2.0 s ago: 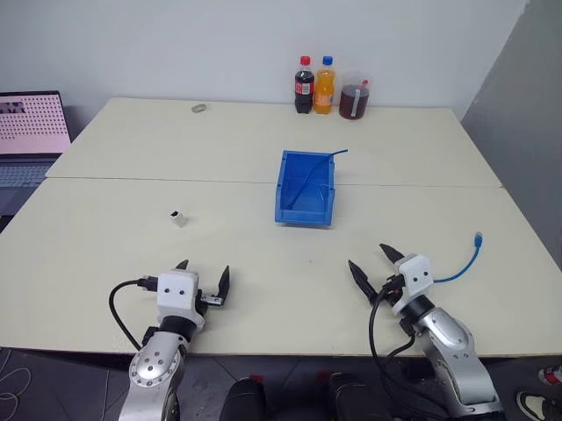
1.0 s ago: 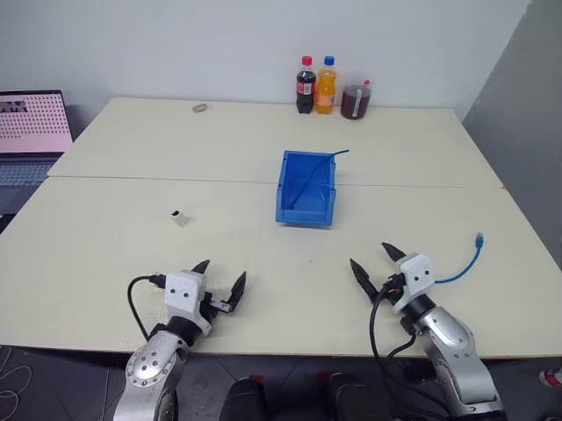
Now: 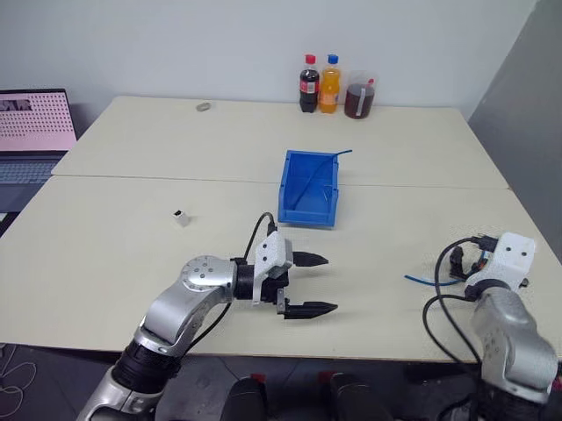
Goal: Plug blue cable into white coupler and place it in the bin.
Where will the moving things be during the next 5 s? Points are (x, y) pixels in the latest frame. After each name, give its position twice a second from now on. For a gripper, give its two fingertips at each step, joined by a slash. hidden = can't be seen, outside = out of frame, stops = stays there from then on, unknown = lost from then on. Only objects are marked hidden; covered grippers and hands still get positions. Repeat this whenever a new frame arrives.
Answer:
blue network cable: (454, 274) (454, 274) (470, 282) (401, 248) (322, 265) (322, 267) (324, 266) (324, 266) (342, 242) (366, 232) (370, 225)
left gripper: (329, 261)/(338, 306) (333, 245)/(342, 287) (334, 247)/(342, 289) (234, 279)/(249, 310) (203, 273)/(221, 300) (230, 258)/(244, 288) (261, 252)/(270, 282) (271, 265)/(274, 274) (280, 248)/(282, 256) (293, 246)/(295, 253) (295, 243)/(298, 250)
right gripper: (458, 247)/(498, 254) (470, 259)/(488, 262) (481, 253)/(488, 254) (363, 237)/(364, 232) (286, 261)/(287, 256) (298, 282)/(297, 247) (306, 287)/(315, 253) (309, 282)/(321, 250) (310, 292)/(321, 256) (301, 268)/(314, 243) (297, 253)/(309, 231)

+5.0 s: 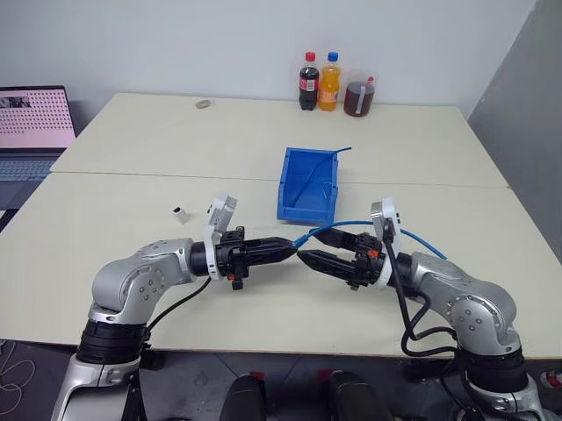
blue network cable: (370, 225) (377, 225) (378, 225) (377, 225) (380, 223) (384, 220) (388, 218) stops
left gripper: (295, 243)/(298, 250) (297, 241)/(299, 249) (299, 245)/(300, 252) (281, 247)/(288, 268) (241, 236)/(263, 251) (204, 228)/(235, 228) (172, 219)/(212, 209) (171, 219)/(208, 206) (166, 220)/(202, 204) (179, 215)/(191, 209) (195, 214)/(208, 209)
right gripper: (297, 253)/(309, 231) (296, 246)/(300, 233) (296, 244)/(299, 238) (298, 246)/(300, 239) (303, 241)/(306, 235) (308, 239)/(311, 233) (313, 236)/(316, 230) stops

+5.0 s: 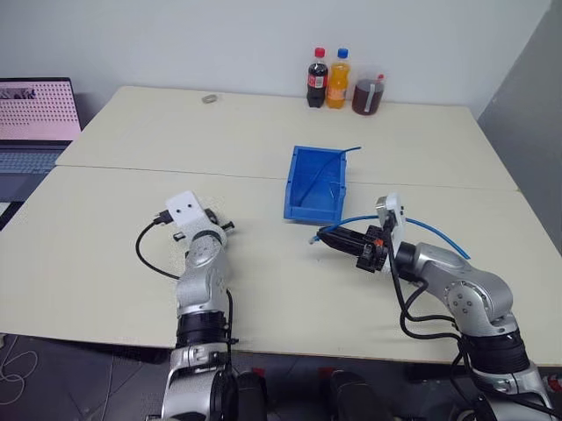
blue network cable: (390, 218) (411, 232) (414, 241) (386, 249) (375, 252) (372, 252) (369, 253) (365, 252) (361, 249) (380, 235) (377, 198)
white coupler: hidden hidden (297, 290) (301, 290) (302, 290) (302, 291) (303, 292) (303, 292) (302, 293) (313, 280) (318, 242)
left gripper: (195, 214)/(208, 209) (279, 244)/(288, 254) (298, 283)/(304, 300) (302, 283)/(307, 300) (304, 284)/(308, 301) (304, 284)/(308, 302) (304, 285)/(308, 302) (304, 286)/(308, 303) (304, 286)/(308, 303) (293, 265)/(306, 298) (279, 223)/(302, 254)
right gripper: (316, 234)/(320, 228) (328, 248)/(331, 241) (328, 261)/(330, 254) (308, 279)/(309, 270) (305, 286)/(305, 277) (304, 287)/(304, 278) (303, 287)/(303, 279) (302, 288)/(302, 280) (300, 289)/(300, 281) (313, 271)/(314, 262) (330, 240)/(335, 225)

